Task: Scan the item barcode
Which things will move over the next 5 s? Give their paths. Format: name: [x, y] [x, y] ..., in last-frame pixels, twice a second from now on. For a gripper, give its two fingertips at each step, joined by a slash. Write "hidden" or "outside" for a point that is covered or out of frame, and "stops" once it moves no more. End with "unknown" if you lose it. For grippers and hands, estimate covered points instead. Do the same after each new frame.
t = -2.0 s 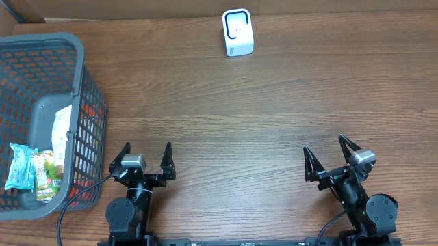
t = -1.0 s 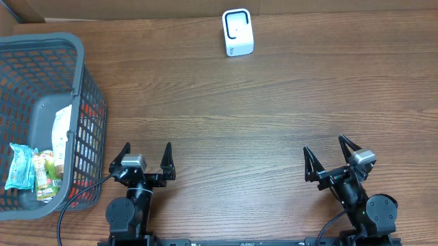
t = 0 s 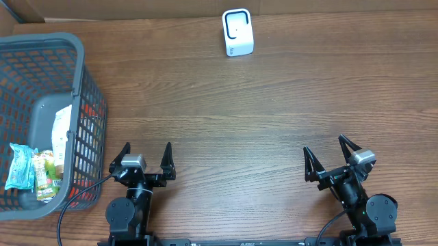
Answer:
left gripper: [128, 143]/[169, 143] [128, 143]/[169, 143] [128, 143]/[169, 143] [130, 142]/[171, 143] [122, 136]/[168, 139] [126, 120]/[163, 122] [121, 107]/[140, 109] [68, 98]/[89, 105] [25, 91]/[47, 103] [21, 90]/[43, 104] [36, 107]/[55, 116]
right gripper: [305, 147]/[341, 135] [306, 146]/[342, 135] [307, 145]/[343, 135] [305, 148]/[340, 136] [310, 150]/[349, 135] [315, 136]/[343, 144] [313, 128]/[325, 165] [305, 134]/[322, 169] [299, 139]/[319, 171] [298, 140]/[317, 169] [295, 137]/[313, 162]

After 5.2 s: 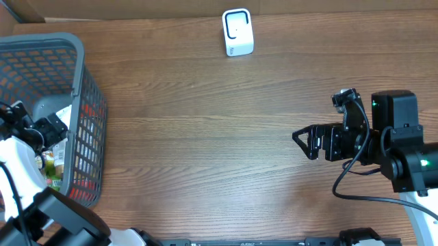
white tube with gold cap: [62, 142] [62, 142] [62, 142] [63, 140] [64, 136] [74, 123] [127, 101] [180, 80] [214, 94] [236, 131] [234, 131]
green and yellow pouch: [47, 175] [47, 175] [47, 175] [48, 170] [51, 161] [53, 154] stops
left gripper: [47, 119]/[64, 124] [49, 124]/[68, 128] [52, 123]/[69, 126] [54, 121]/[70, 123] [54, 116]/[70, 119] [61, 104]/[79, 108] [116, 85]/[132, 89] [170, 66]/[184, 69] [205, 84]/[221, 85] [229, 126]/[248, 124] [150, 91]/[172, 95]

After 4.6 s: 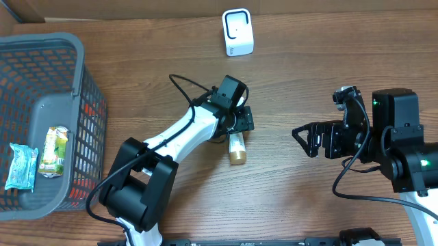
orange-ended spaghetti pack: [86, 149] [86, 149] [86, 149] [86, 149] [86, 149] [65, 135] [41, 118] [47, 84] [147, 95] [204, 125] [213, 132]
left gripper: [226, 124]/[252, 122] [131, 83]/[152, 88] [42, 72]/[62, 87] [48, 105]/[66, 113] [54, 132]/[70, 137] [40, 120]/[56, 124] [23, 105]/[39, 108] [30, 80]/[46, 79] [136, 83]/[150, 82] [195, 108]/[209, 107] [163, 112]/[178, 116]

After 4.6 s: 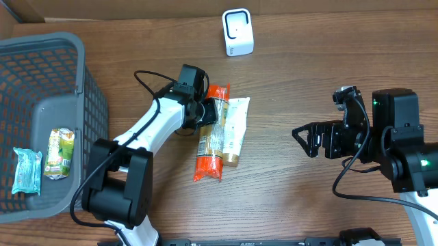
green and yellow pouch: [60, 153] [60, 153] [60, 153] [60, 153] [60, 153] [60, 153] [61, 148] [86, 104] [125, 36] [185, 97] [190, 120]
left gripper: [204, 113]/[218, 113] [152, 111]/[168, 116] [101, 109]/[118, 120] [49, 107]/[68, 124] [59, 112]/[74, 124] [55, 139]/[75, 136] [55, 134]/[73, 133] [77, 95]/[94, 93] [115, 31]/[131, 29] [181, 86]/[201, 82] [181, 115]/[207, 112]

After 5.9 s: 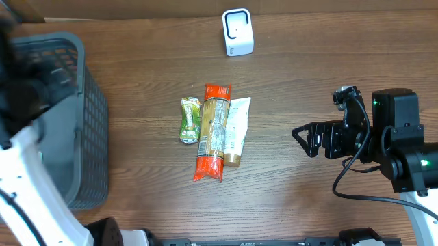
teal packet: [27, 171] [27, 171] hidden hidden [27, 171] hidden hidden [48, 167] [47, 150] [67, 93] [129, 101]
left gripper: [55, 74]/[74, 87] [31, 110]/[50, 123] [48, 130]/[66, 141] [44, 142]/[62, 151] [33, 148]/[50, 154] [34, 152]/[52, 156] [37, 156]/[57, 159] [41, 157]/[60, 158] [37, 138]/[56, 136] [57, 90]/[75, 90] [121, 93]/[139, 93]

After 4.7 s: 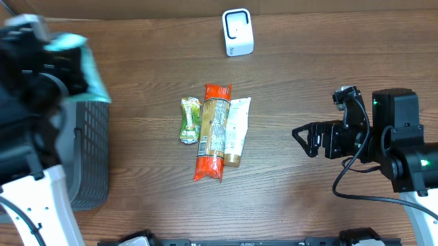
teal packet: [78, 69] [163, 122] [167, 133] stops
left gripper: [68, 70]/[86, 72] [156, 109]/[174, 107] [159, 120]/[181, 118] [156, 96]/[175, 94] [153, 72]/[170, 69] [153, 67]/[169, 64] stops
right gripper: [293, 131]/[311, 156] [293, 131]/[311, 156] [293, 131]/[311, 156] [291, 126]/[309, 150] [289, 120]/[308, 145] [259, 129]/[281, 144] [230, 139]/[254, 145] [232, 142]/[254, 147] [233, 142]/[253, 147] [230, 133]/[252, 140] [232, 121]/[245, 131]

